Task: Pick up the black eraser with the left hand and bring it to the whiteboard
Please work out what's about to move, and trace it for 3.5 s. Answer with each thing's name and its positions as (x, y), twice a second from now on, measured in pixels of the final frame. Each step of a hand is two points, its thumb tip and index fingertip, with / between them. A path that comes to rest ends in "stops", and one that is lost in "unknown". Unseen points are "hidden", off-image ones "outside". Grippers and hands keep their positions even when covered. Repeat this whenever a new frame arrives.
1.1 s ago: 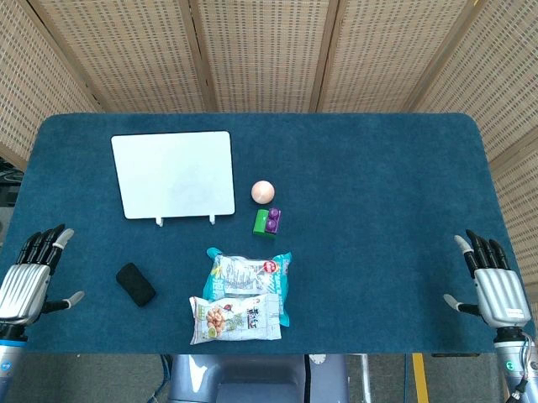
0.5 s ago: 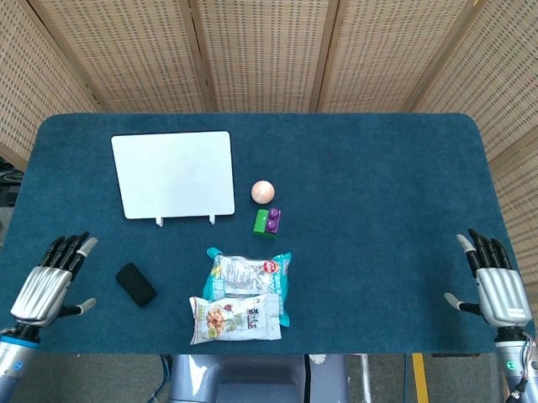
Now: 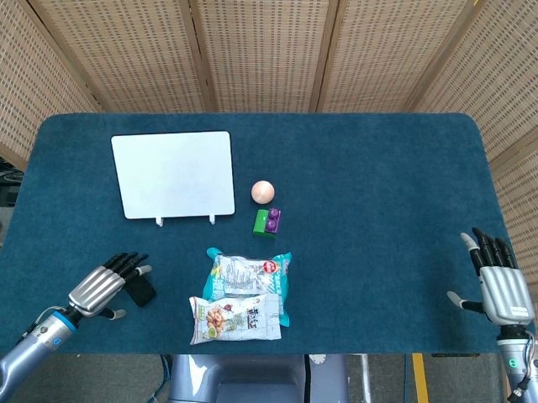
black eraser: (135, 285) (135, 285) (135, 280) (137, 238) (149, 186) (156, 174) stops
left robot hand: (124, 313)/(150, 268) (136, 308)/(159, 276) (139, 300)/(154, 275) (146, 255)/(152, 231) (162, 201)/(164, 177) (172, 187)/(173, 163) (176, 184)/(177, 145) (157, 194)/(151, 141)
right robot hand: (449, 293)/(462, 234) (451, 292)/(465, 233) (452, 292)/(466, 233) stops

